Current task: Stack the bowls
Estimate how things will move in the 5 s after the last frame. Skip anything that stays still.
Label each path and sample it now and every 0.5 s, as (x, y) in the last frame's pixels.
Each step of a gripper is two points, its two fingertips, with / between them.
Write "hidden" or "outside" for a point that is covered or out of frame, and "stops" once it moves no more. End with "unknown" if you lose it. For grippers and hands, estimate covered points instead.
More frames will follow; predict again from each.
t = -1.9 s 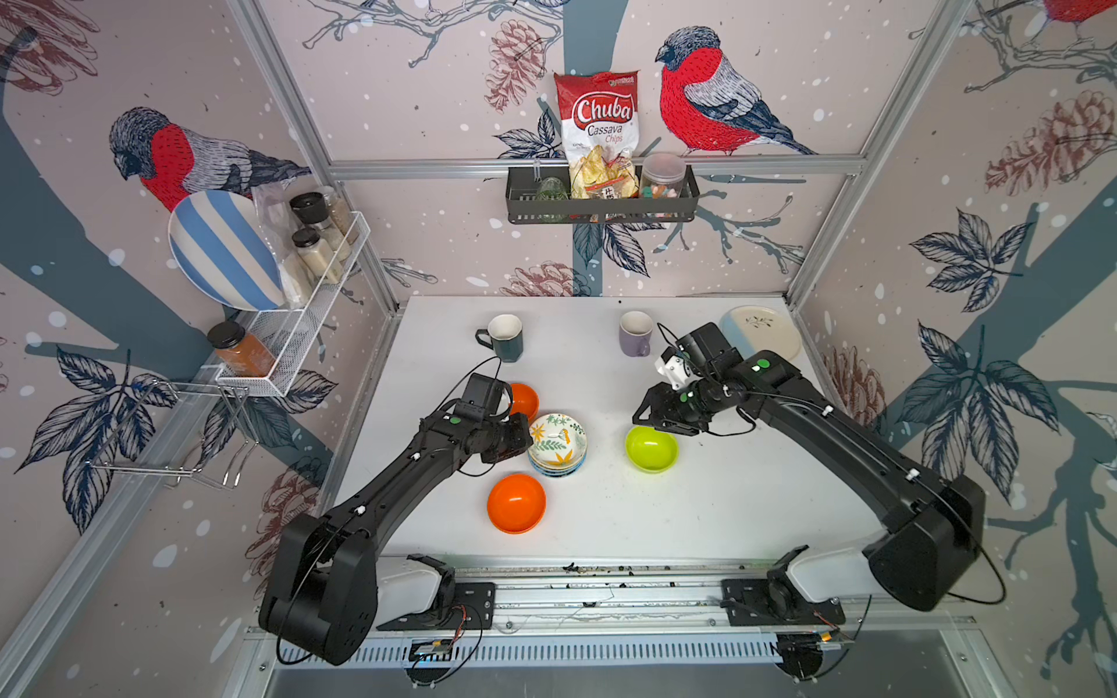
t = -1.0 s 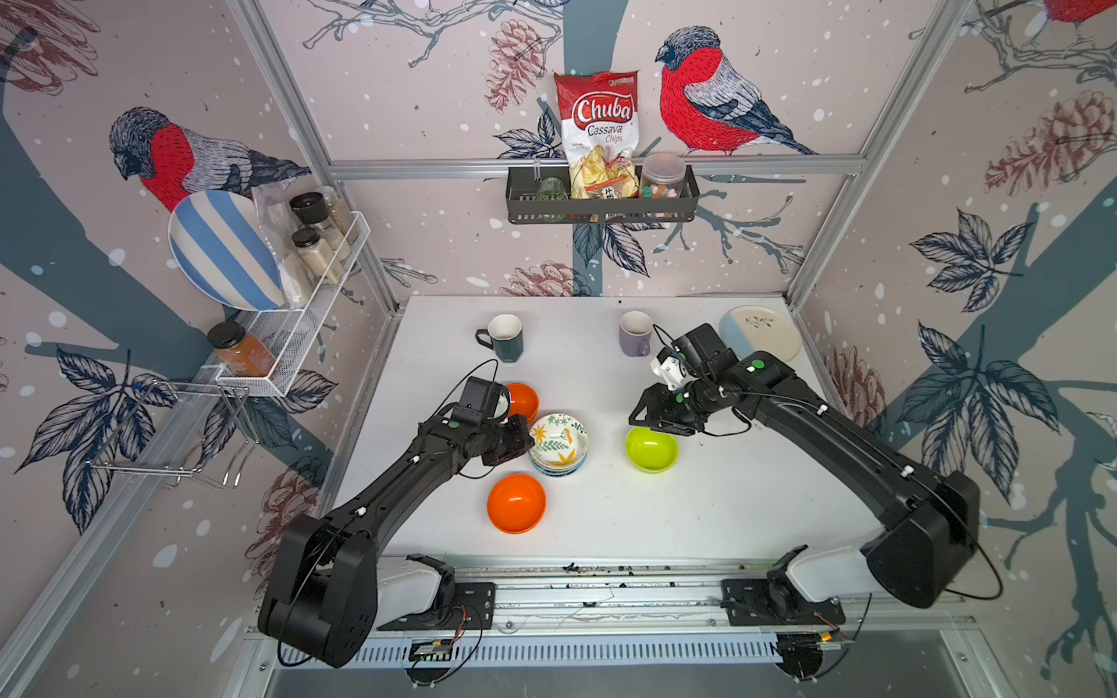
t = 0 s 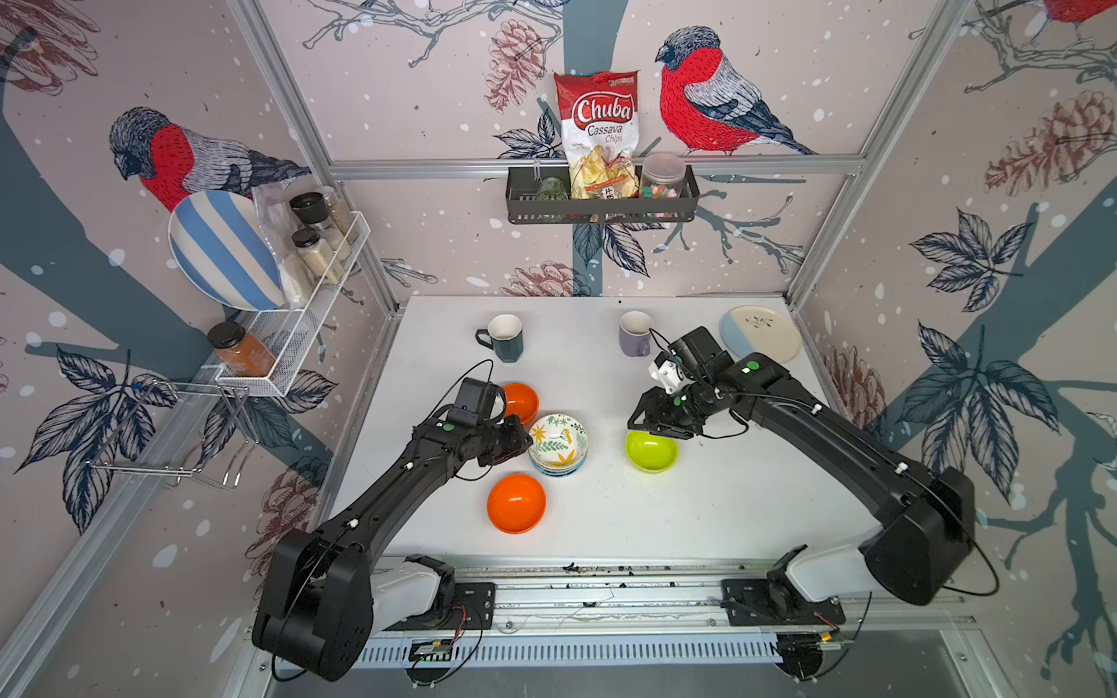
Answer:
orange bowl: (517, 503) (517, 503) (517, 503) (517, 503) (517, 503) (517, 503) (517, 503) (515, 500) (516, 490) (526, 466) (550, 448)
robot's left gripper: (524, 444)/(531, 441) (524, 446)/(531, 442) (522, 446)/(530, 442) (522, 446)/(530, 442) (520, 446)/(529, 441) (495, 467)/(509, 459) (481, 508)/(498, 497) (484, 519)/(494, 513) (491, 510)/(493, 509) (484, 480)/(486, 479) (529, 446)/(530, 446)
robot's right gripper: (629, 426)/(650, 431) (629, 429)/(649, 435) (627, 430)/(648, 435) (627, 431)/(648, 436) (627, 432)/(647, 437) (626, 430)/(646, 435) (626, 433)/(647, 437) (625, 434)/(645, 438) (625, 434)/(645, 439) (622, 425)/(643, 429) (601, 425)/(623, 425)

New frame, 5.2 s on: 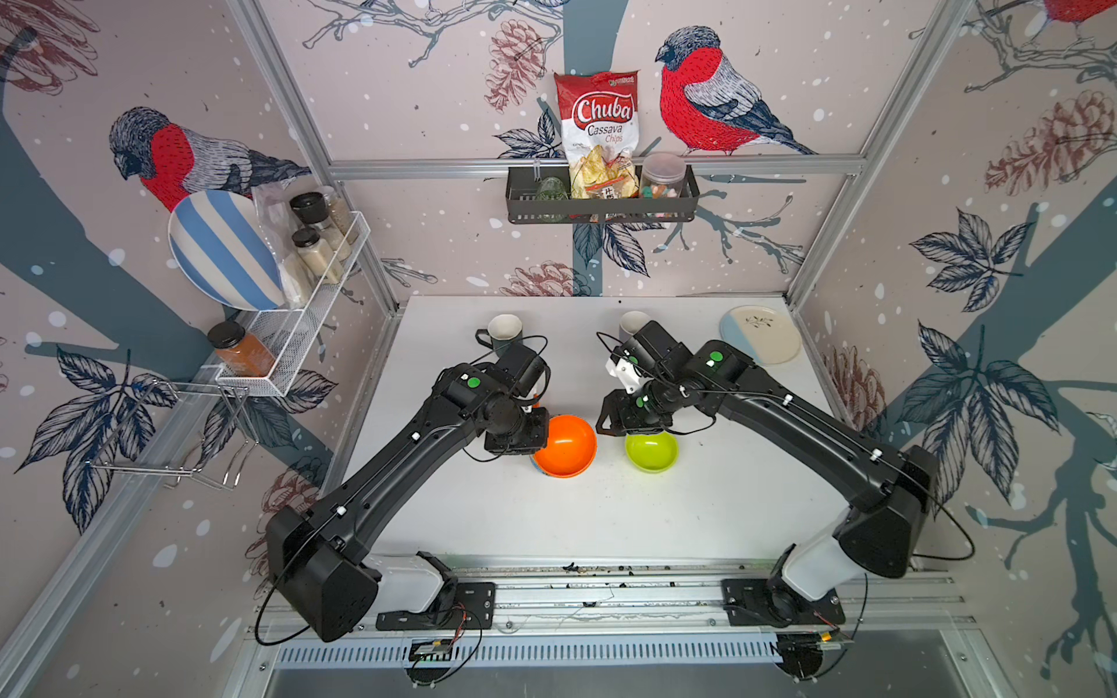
orange bowl: (564, 447) (571, 452) (572, 452) (574, 454) (600, 422) (642, 426) (653, 436) (653, 440) stops
robot's left gripper: (537, 446)/(538, 446) (544, 450)/(545, 450) (545, 451)/(546, 451) (545, 451)/(547, 451) (500, 440)/(537, 431) (468, 460)/(505, 449) (468, 464)/(505, 454) stops
robot's right gripper: (598, 429)/(620, 428) (596, 438)/(613, 436) (595, 447)/(605, 445) (599, 448)/(600, 448) (623, 424)/(624, 424) (671, 429)/(673, 429) (678, 439)/(680, 439) (676, 442)/(677, 443) stops

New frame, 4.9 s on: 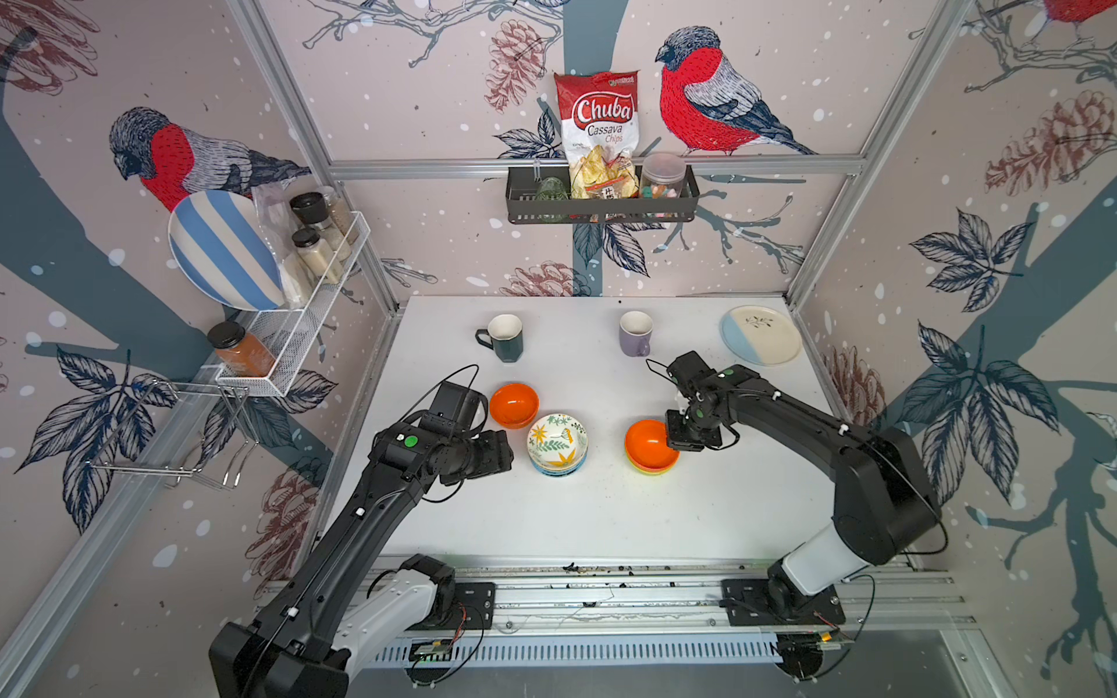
robot's left gripper: (475, 465)/(511, 456) (476, 466)/(512, 456) (477, 466)/(513, 456) (477, 466)/(513, 456) (477, 466)/(513, 456) (477, 466)/(513, 456) (477, 466)/(513, 456) (476, 447)/(504, 436) (483, 420)/(499, 413) stops
robot's right gripper: (675, 448)/(677, 448) (675, 448)/(676, 449) (672, 449)/(679, 450) (673, 449)/(679, 449) (673, 449)/(678, 450) (674, 449)/(678, 450) (668, 449)/(687, 451) (669, 425)/(696, 429) stops

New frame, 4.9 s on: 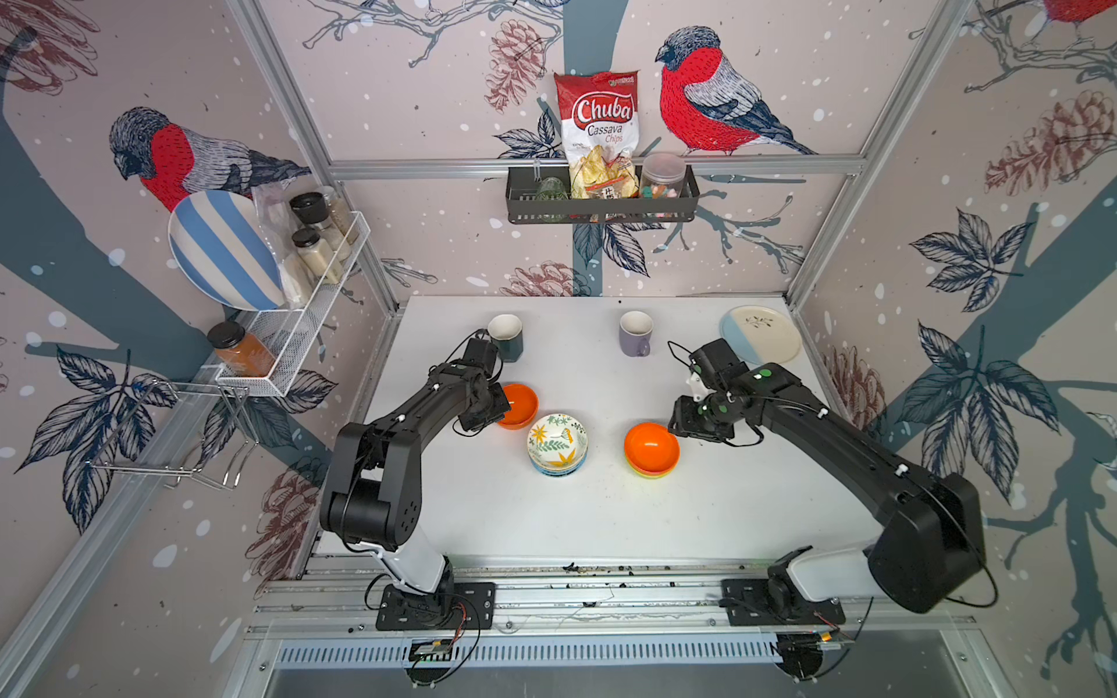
orange bowl: (513, 405) (515, 405) (512, 389) (544, 411) (587, 449) (590, 450) (592, 449) (621, 431) (649, 426) (653, 437) (653, 440)
robot's left gripper: (489, 419)/(496, 416) (492, 415)/(494, 414) (485, 386)/(486, 385) (518, 416)/(520, 415) (560, 443)/(562, 443) (562, 445)/(564, 445) (563, 445)/(565, 445) (522, 428)/(561, 425) (470, 443)/(510, 434) (467, 452)/(507, 443) (467, 454)/(507, 445)
robot's right gripper: (670, 429)/(690, 433) (670, 429)/(690, 433) (669, 425)/(689, 428) (647, 410)/(668, 411) (622, 423)/(641, 421) (612, 441)/(628, 438) (616, 443)/(619, 442) (636, 427)/(638, 427) (680, 427)/(683, 427) (675, 438)/(677, 438) (675, 442)/(678, 442)

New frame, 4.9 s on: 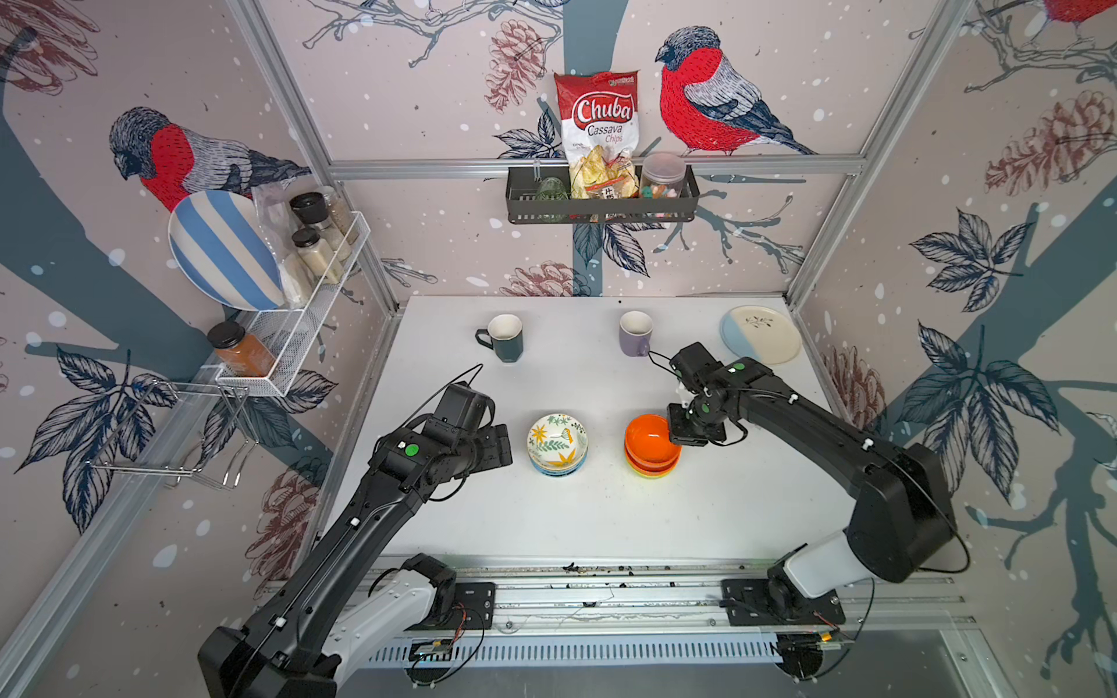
robot's left gripper: (467, 454)/(507, 445) (467, 454)/(507, 446) (467, 455)/(507, 446) (467, 456)/(507, 447) (467, 456)/(507, 447) (467, 456)/(507, 448) (467, 456)/(507, 448) (467, 457)/(507, 448) (468, 457)/(508, 448) (450, 446)/(493, 434) (421, 439)/(465, 434)
robot's right gripper: (676, 442)/(678, 442) (674, 443)/(677, 443) (674, 445)/(677, 445) (674, 446)/(676, 446) (674, 448)/(676, 448) (670, 447)/(677, 448) (672, 447)/(677, 448) (672, 449)/(677, 449) (672, 449)/(677, 450) (671, 418)/(703, 426) (758, 425)/(803, 447)

